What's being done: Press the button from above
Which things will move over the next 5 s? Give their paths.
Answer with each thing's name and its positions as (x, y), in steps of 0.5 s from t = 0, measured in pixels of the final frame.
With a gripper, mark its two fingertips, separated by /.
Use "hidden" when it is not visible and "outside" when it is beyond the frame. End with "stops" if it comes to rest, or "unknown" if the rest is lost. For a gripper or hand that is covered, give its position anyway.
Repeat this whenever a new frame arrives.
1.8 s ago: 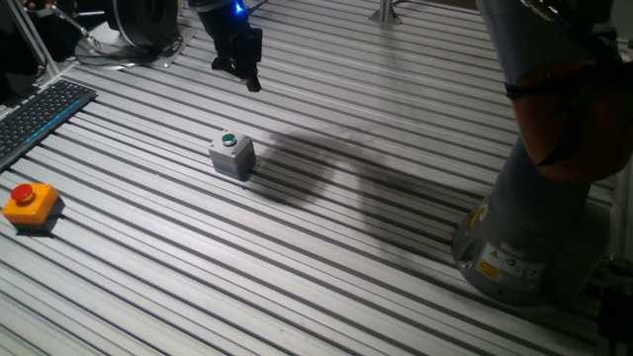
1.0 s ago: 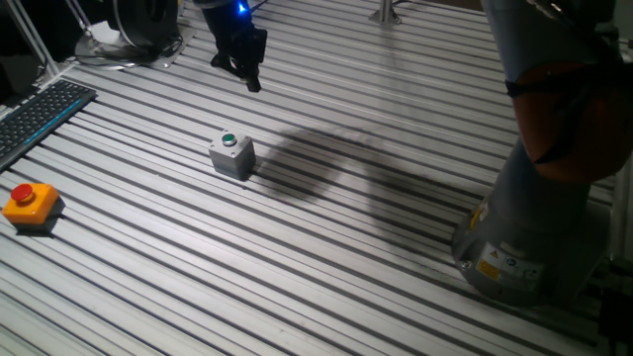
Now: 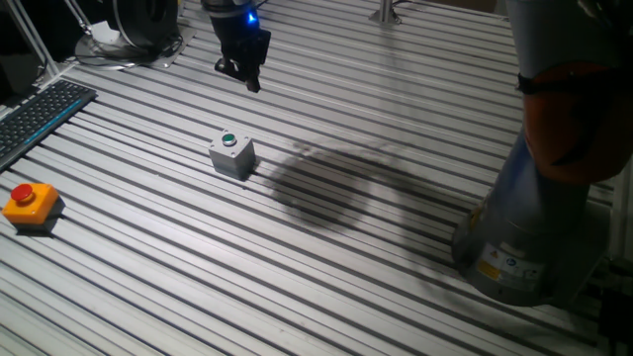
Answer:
gripper: (254, 90)/(254, 90) (247, 96)/(248, 96) (238, 107)/(247, 98) (237, 112)/(246, 103) (230, 120)/(244, 109) (227, 125)/(243, 111) (227, 127)/(243, 114) (226, 131)/(242, 117) (228, 134)/(244, 120) stops

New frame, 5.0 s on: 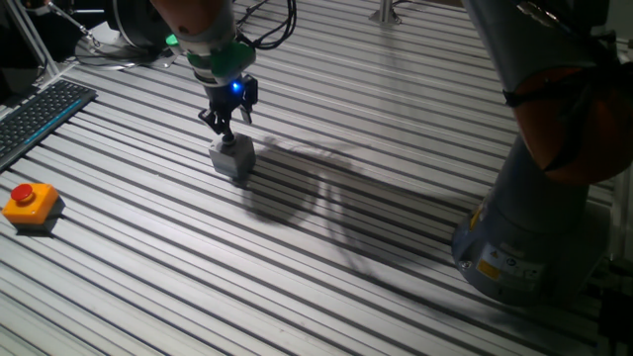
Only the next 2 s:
gripper: (231, 138)/(247, 124) (231, 139)/(248, 126) (230, 129)/(246, 115) (231, 121)/(242, 112) (238, 112)/(239, 112)

